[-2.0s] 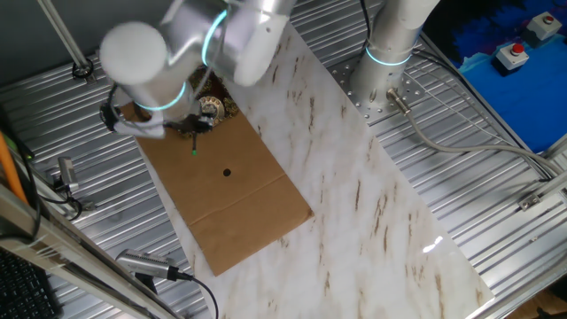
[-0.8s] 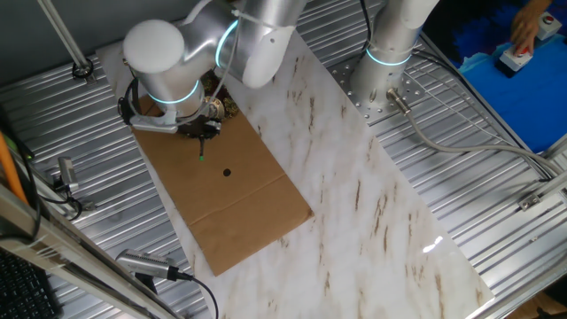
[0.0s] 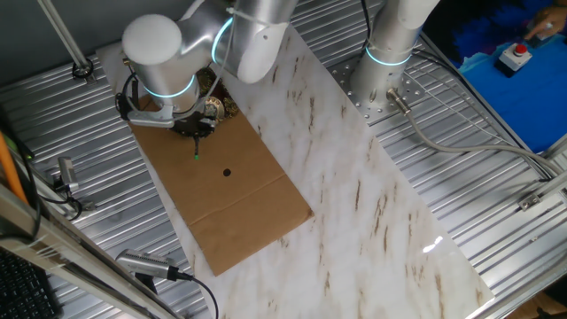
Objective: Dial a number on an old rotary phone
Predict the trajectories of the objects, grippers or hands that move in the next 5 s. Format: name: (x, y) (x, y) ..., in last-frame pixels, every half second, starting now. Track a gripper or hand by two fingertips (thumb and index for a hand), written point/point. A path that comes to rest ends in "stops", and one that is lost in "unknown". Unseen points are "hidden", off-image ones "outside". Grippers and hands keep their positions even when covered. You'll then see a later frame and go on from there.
white box with red button: (513, 58) (513, 58) (513, 58) (511, 57) (511, 57) (511, 57) (511, 57) (511, 54) (507, 55) (501, 58) (501, 58)
human hand: (538, 35)/(525, 38) (536, 43)/(521, 49) (527, 48)/(515, 50) (526, 49)/(512, 49) (526, 48)/(513, 49) (526, 49)/(514, 50) (526, 50)/(514, 50) (528, 48)/(513, 42) (529, 43)/(508, 42) (536, 36)/(512, 36) (554, 29)/(530, 25)

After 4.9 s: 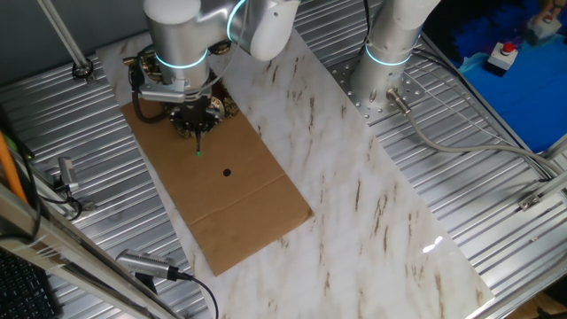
green-capped screwdriver: (198, 136) (198, 136) (196, 152) (198, 160) (198, 166) (196, 172) (198, 176) stops
orange box with red button: hidden hidden (540, 49) (540, 49) (535, 44) (526, 32) stops
human hand: (554, 29)/(530, 25) outside outside (562, 35)/(543, 45) (562, 35)/(543, 45) outside outside outside outside outside outside
gripper: (200, 136)/(197, 136) (200, 136)/(197, 136) (199, 151)/(196, 151) (201, 161)/(198, 161) (200, 166)/(197, 166) (199, 168)/(196, 168) (205, 168)/(190, 168) (200, 167)/(191, 166) (179, 165)/(171, 164) (170, 161)/(163, 160) (169, 163)/(162, 162)

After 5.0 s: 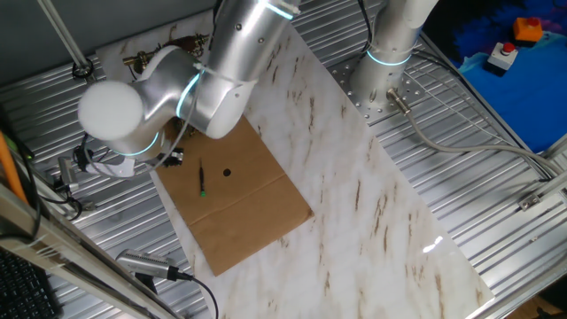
small wooden cube: hidden hidden hidden hidden hidden hidden (530, 78) (524, 85) (518, 91) stops
gripper: (169, 163)/(162, 162) (172, 162)/(160, 160) (181, 156)/(166, 154) (188, 149)/(173, 148) (196, 159)/(181, 159) (198, 165)/(183, 165) (197, 165)/(182, 164) (196, 165)/(181, 164) (196, 165)/(181, 163) (204, 161)/(181, 160) (208, 162)/(185, 163)

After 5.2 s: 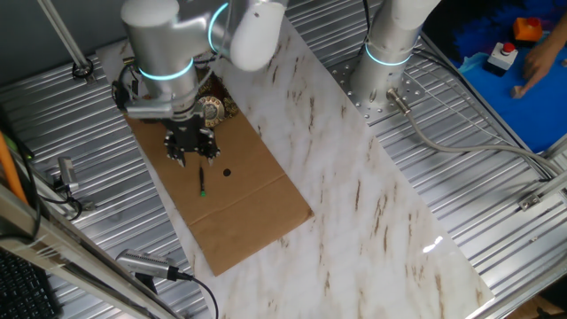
green-capped screwdriver: (202, 178) (202, 178) (202, 178) (202, 178) (201, 178) (200, 178) (201, 178) (200, 179) (199, 179) (197, 174) (192, 162)
orange box with red button: (526, 32) (526, 32) (526, 32) (526, 32) (526, 32) (527, 32) (536, 18) (545, 5) (540, 11) (535, 16) (534, 17)
small wooden cube: (516, 92) (521, 80) stops
large wooden block: hidden hidden hidden hidden hidden hidden (533, 20) (534, 23) (528, 28) (521, 33) (521, 33)
human hand: (525, 76)/(519, 94) (541, 52)/(540, 68) outside outside outside outside (550, 18)/(525, 13) (555, 14)/(528, 7) (549, 19)/(520, 12) (543, 23)/(512, 18) outside
gripper: (208, 165)/(185, 166) (206, 169)/(183, 169) (205, 170)/(190, 170) (205, 172)/(191, 172) (205, 173)/(191, 173) (203, 175)/(196, 175) (203, 176)/(196, 176) (202, 176)/(198, 176) (202, 177)/(200, 177) (200, 171)/(197, 171) (192, 157)/(189, 157)

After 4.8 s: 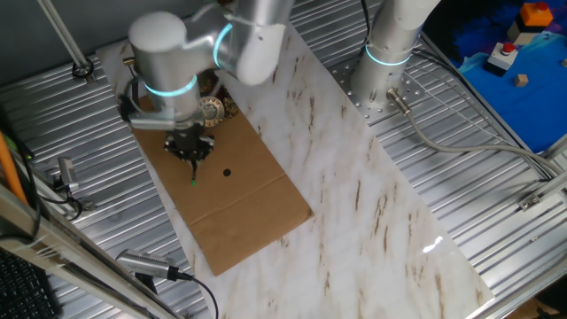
green-capped screwdriver: (194, 167) (189, 155) (192, 151) (195, 148) (194, 150) (192, 154) (189, 158) (189, 159) (189, 159) (189, 159) (191, 154)
gripper: (195, 163)/(193, 163) (192, 153)/(189, 153) (197, 148)/(194, 148) (198, 147)/(195, 147) (198, 146)/(195, 146) (188, 156)/(185, 156) (192, 153)/(190, 153) stops

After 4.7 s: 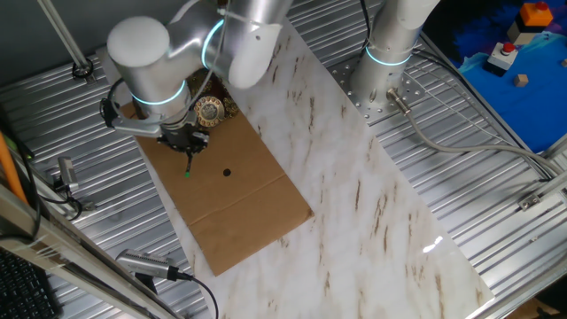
green-capped screwdriver: (189, 159) (193, 150) (197, 142) (198, 133) (198, 123) (197, 110) (197, 100) (197, 99) (200, 107) (203, 113) (204, 119)
gripper: (192, 154)/(190, 154) (194, 150)/(191, 150) (203, 139)/(200, 139) (203, 128)/(200, 128) (202, 121)/(199, 121) (199, 107)/(196, 107) (200, 97)/(197, 97) (200, 98)/(197, 98) (202, 105)/(199, 105) (206, 111)/(203, 111) (207, 117)/(204, 117)

